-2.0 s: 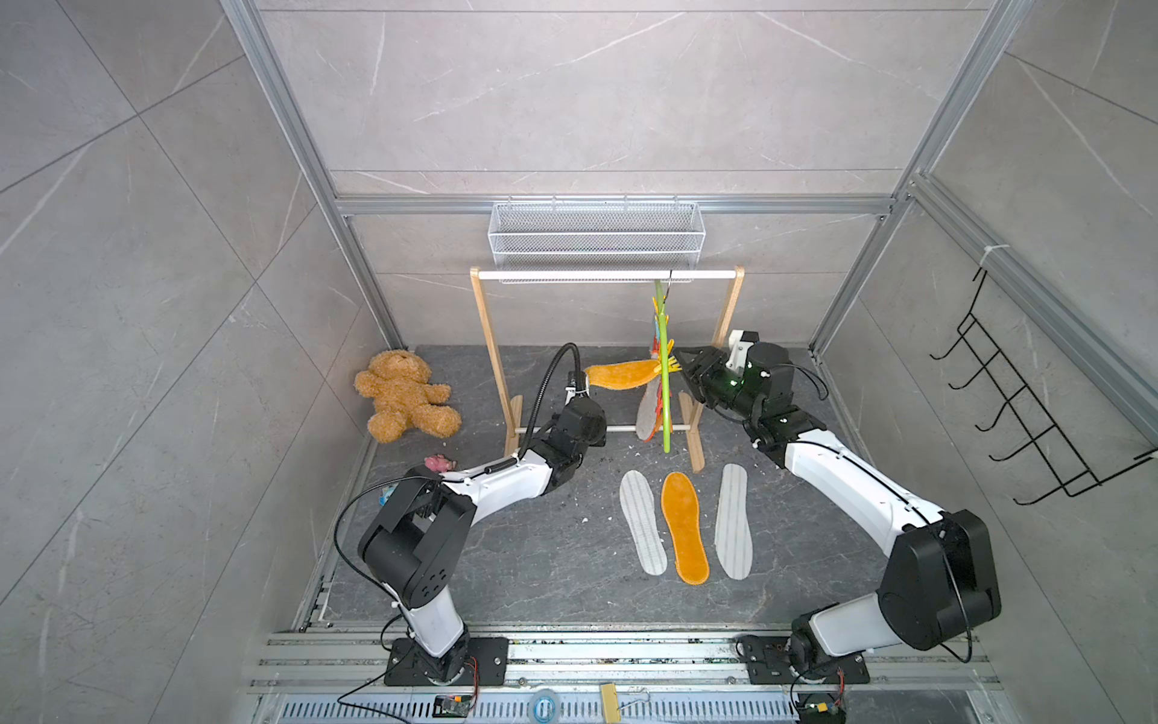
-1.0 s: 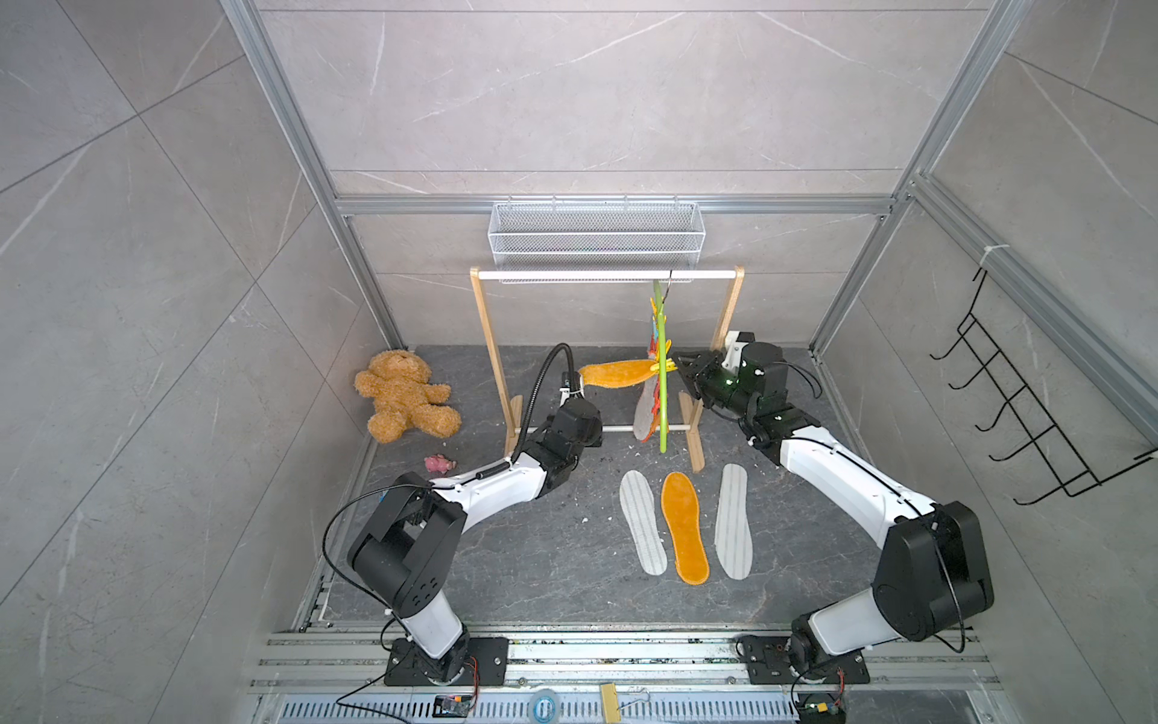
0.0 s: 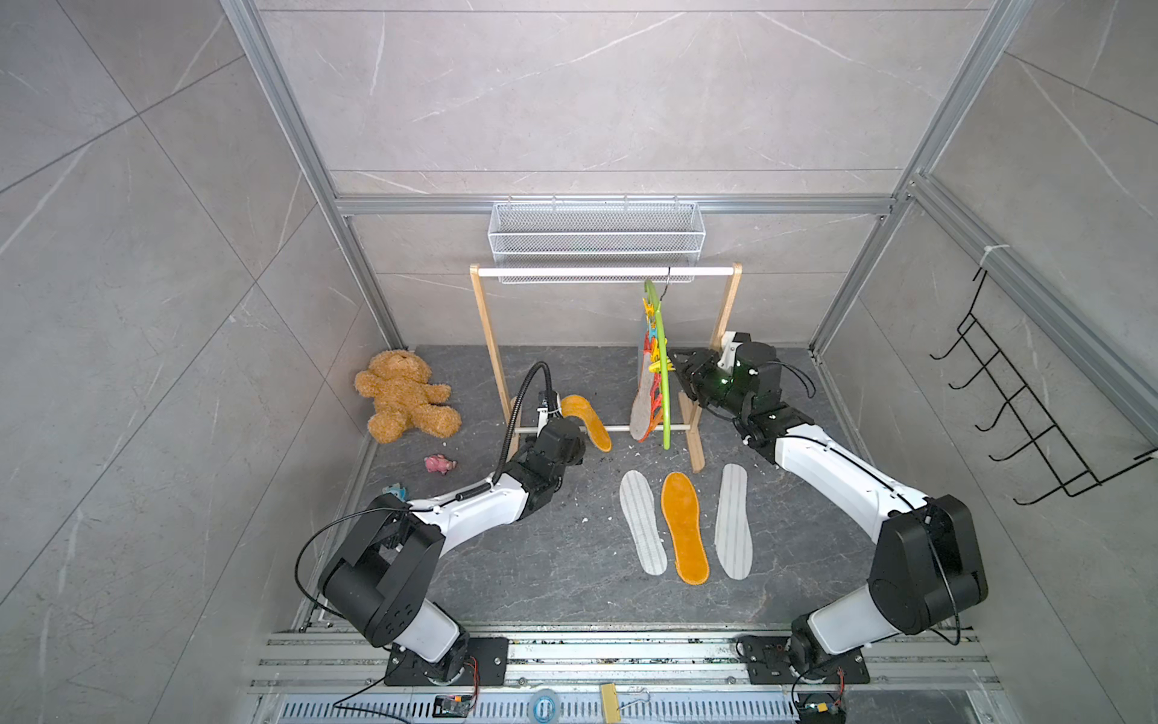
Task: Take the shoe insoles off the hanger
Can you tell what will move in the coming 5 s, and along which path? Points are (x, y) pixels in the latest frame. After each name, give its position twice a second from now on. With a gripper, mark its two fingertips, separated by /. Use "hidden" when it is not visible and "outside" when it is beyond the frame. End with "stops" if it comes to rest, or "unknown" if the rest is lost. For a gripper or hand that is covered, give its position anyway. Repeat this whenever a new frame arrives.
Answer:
yellow-orange insole: (584, 420) (584, 405) (595, 411) (616, 412) (620, 416) (615, 422) (603, 433) (584, 479) (575, 510) (584, 520) (599, 523)
robot's left gripper: (560, 430)/(561, 429) (554, 418)/(555, 418) (560, 419)/(561, 419) (584, 393)/(585, 394) (590, 392)/(591, 393) (583, 388)/(591, 392) (500, 392)/(552, 393) (463, 440)/(514, 427) (467, 445)/(517, 431) (469, 447)/(518, 433) (476, 447)/(525, 435)
robot's right gripper: (668, 352)/(673, 365) (679, 347)/(695, 374) (721, 360)/(743, 377) (654, 370)/(662, 364) (631, 395)/(634, 390) (629, 400)/(629, 400) (615, 417)/(615, 417) (590, 464)/(591, 464) (575, 499)/(577, 498) (582, 509)/(584, 509) (610, 517)/(612, 517)

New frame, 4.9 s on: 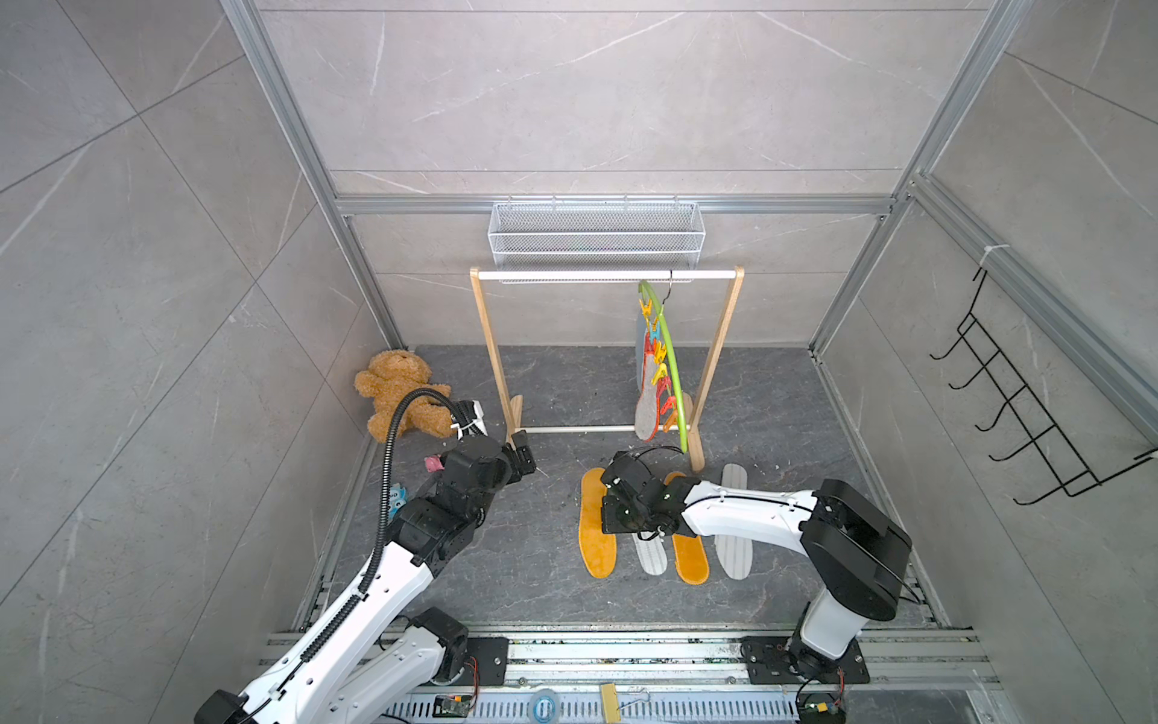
robot's left gripper: (475, 447)/(524, 435) (481, 448)/(529, 436) (485, 449)/(532, 437) (489, 446)/(535, 434) (500, 438)/(545, 428) (538, 429)/(583, 429) (570, 427)/(612, 435) (614, 441)/(652, 457) (622, 439)/(655, 450) (630, 430)/(660, 438) (636, 428)/(659, 433)
robot's right gripper: (607, 516)/(608, 516) (618, 516)/(620, 516) (613, 516)/(622, 516) (601, 519)/(628, 517) (590, 520)/(619, 509) (608, 445)/(641, 430) (687, 375)/(734, 372) (742, 377)/(784, 395) (746, 411)/(772, 439) stops

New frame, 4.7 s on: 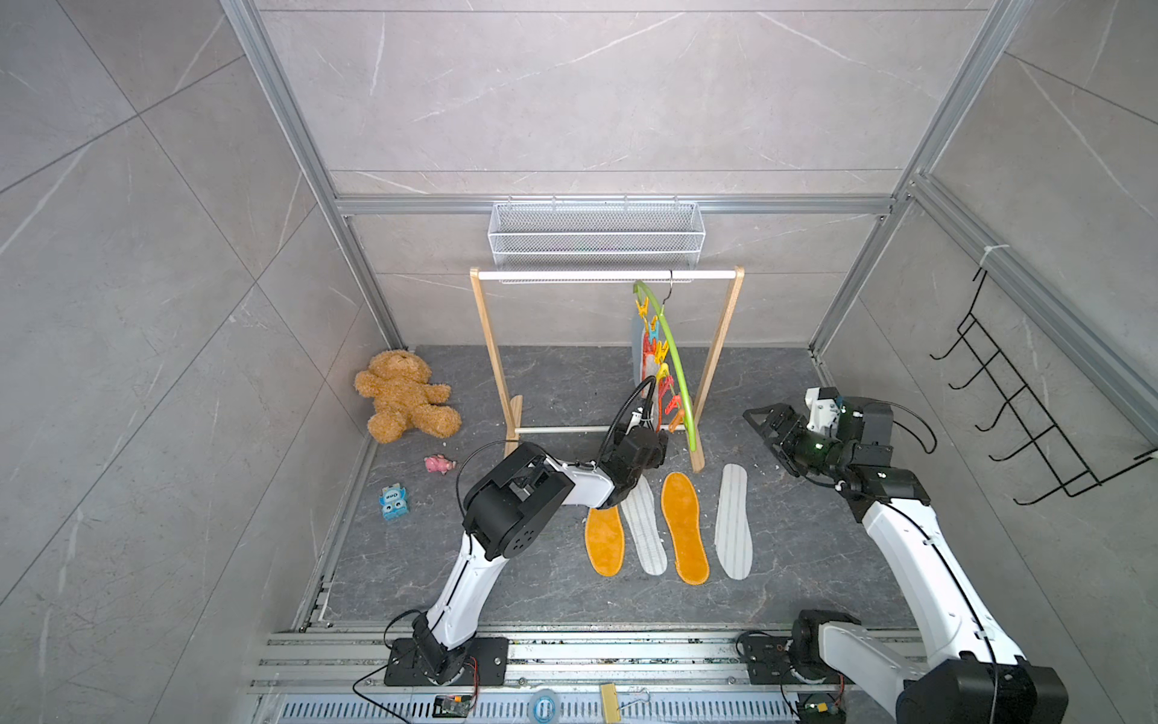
white insole with orange rim: (650, 396) (648, 395) (647, 391) (646, 378) (642, 364) (632, 359) (622, 358) stops
robot's left gripper: (635, 425)/(663, 432) (637, 430)/(656, 434) (630, 437)/(645, 441) (631, 433)/(632, 433) (621, 415)/(621, 415) (605, 411)/(606, 411) (591, 406)/(592, 406) stops
robot's right gripper: (745, 413)/(765, 440) (744, 413)/(763, 439) (743, 412)/(762, 439) (743, 411)/(759, 437) (742, 405)/(753, 429) (727, 385)/(732, 410) (694, 372)/(699, 392) (681, 354)/(684, 376) (680, 348)/(681, 369) (678, 343)/(677, 361) (676, 345)/(676, 359)

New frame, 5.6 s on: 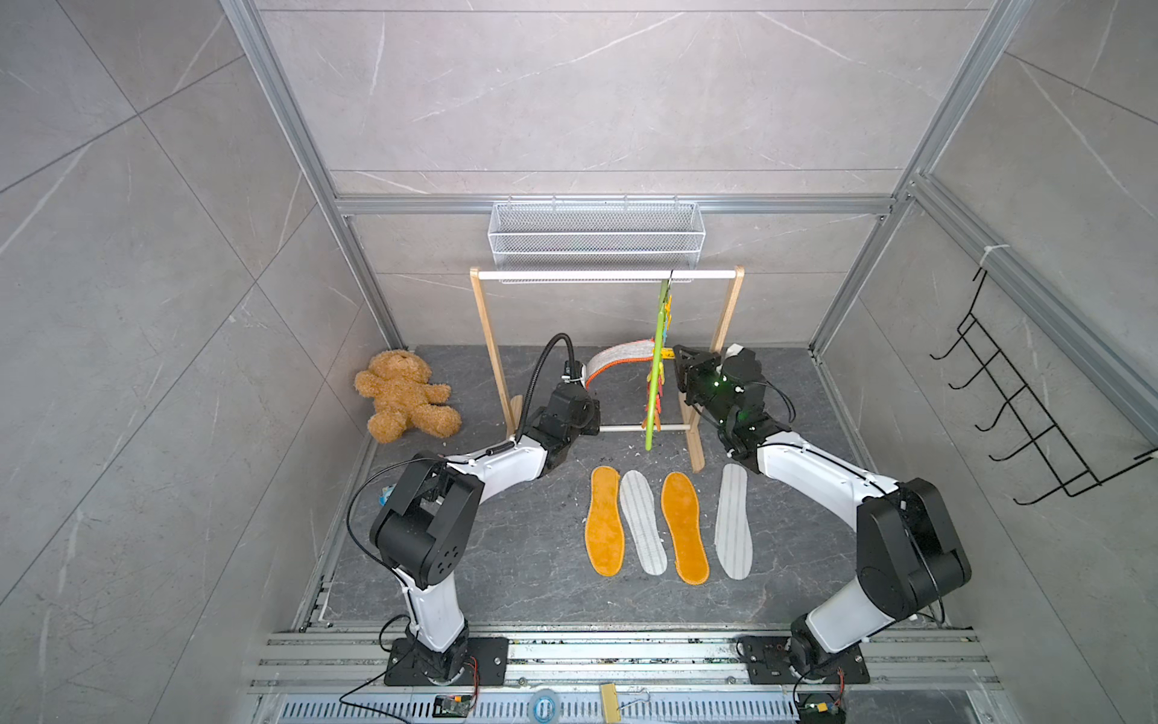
white insole with orange rim: (619, 357) (610, 356) (602, 355) (594, 355) (588, 353) (594, 372) (608, 416) (613, 439) (612, 440) (610, 435) (611, 418)
robot's left gripper: (586, 403)/(587, 403) (575, 410)/(576, 410) (570, 411)/(571, 411) (566, 411)/(567, 411) (559, 409)/(560, 409) (546, 413)/(547, 413) (558, 413)/(559, 413) (566, 406)/(567, 407) (565, 402)/(566, 402) (564, 399)/(565, 400) (523, 391)/(566, 410)
robot's right gripper: (675, 346)/(675, 354) (674, 348)/(673, 355) (672, 343)/(672, 359) (690, 336)/(694, 366) (725, 359)/(742, 386) (676, 344)/(698, 353) (634, 358)/(657, 354) (605, 401)/(619, 397) (601, 413)/(620, 409) (605, 416)/(609, 415) (613, 401)/(614, 401)

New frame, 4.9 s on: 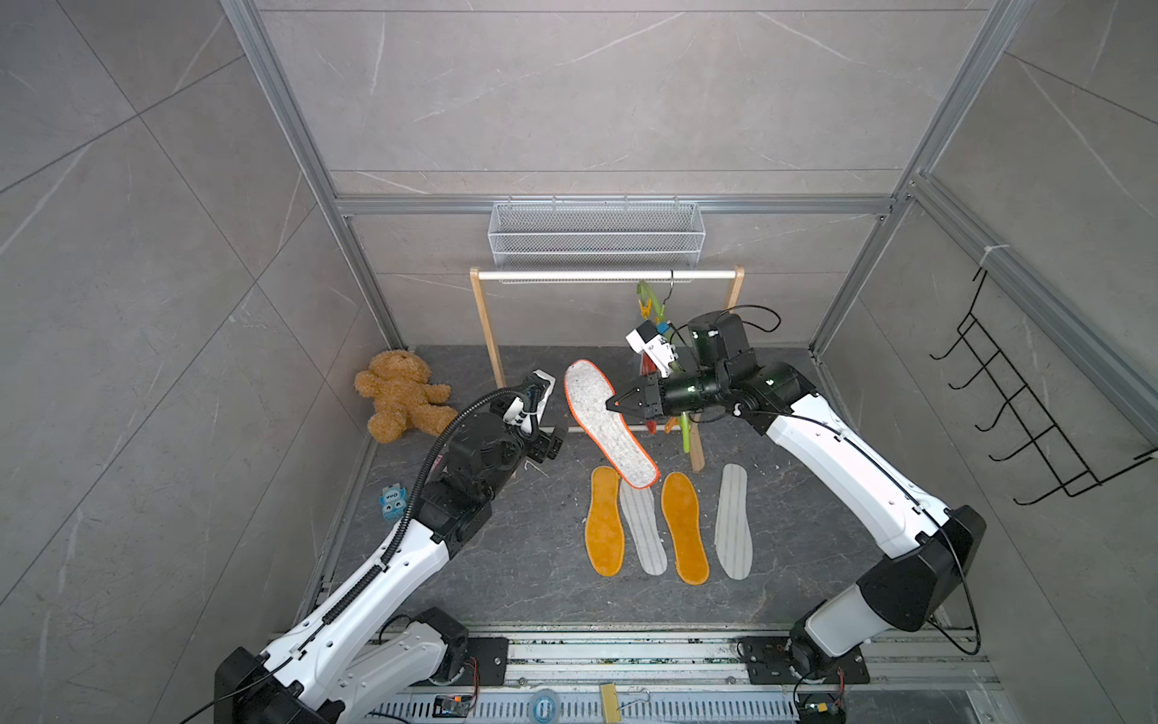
white insole with orange rim: (610, 424) (617, 398) (608, 382) (593, 375) (584, 378) (583, 400) (575, 472) (572, 505) (573, 511) stops
robot's left gripper: (529, 386)/(569, 408) (538, 405)/(565, 408) (566, 383)/(573, 381) (571, 373)/(572, 371) (572, 371)/(573, 371) (575, 390)/(575, 390) (572, 455)/(572, 454) (571, 487)/(572, 486) (567, 499)/(568, 498) (564, 503)/(565, 503) (546, 507)/(563, 500)
robot's right gripper: (608, 405)/(609, 405) (620, 383)/(621, 383) (613, 366)/(614, 366) (600, 358)/(601, 358) (593, 361)/(593, 362) (606, 369)/(622, 370) (643, 373)/(671, 372) (666, 378)/(695, 381) (685, 395)/(713, 403) (693, 396)/(721, 405) (703, 391)/(731, 401)

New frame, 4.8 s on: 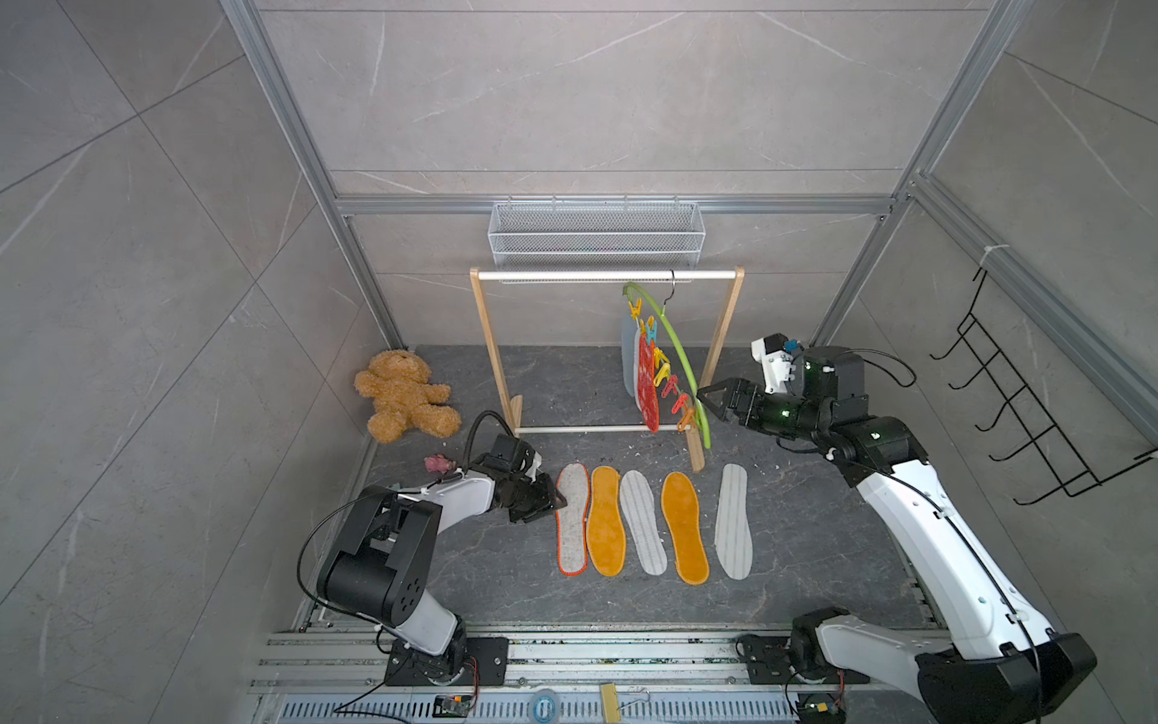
red insole: (648, 386) (649, 386) (650, 386) (651, 386) (650, 386) (651, 386) (652, 386) (653, 386) (650, 386) (642, 370) (634, 355)
robot's left gripper: (553, 511)/(566, 505) (541, 485)/(559, 480) (579, 446)/(605, 452) (582, 409)/(625, 418) (596, 421)/(629, 427) (622, 433)/(653, 442) (632, 429)/(661, 434) (637, 426)/(663, 430) (644, 427)/(654, 428) (638, 424)/(639, 424) (619, 410)/(621, 410)
robot's right gripper: (698, 394)/(726, 403) (730, 387)/(762, 402) (731, 401)/(763, 422) (734, 406)/(767, 428) (734, 415)/(768, 437) (733, 419)/(766, 442) (731, 421)/(761, 445) (732, 420)/(762, 444) (732, 420)/(760, 444) (730, 412)/(749, 434) (727, 382)/(740, 408)

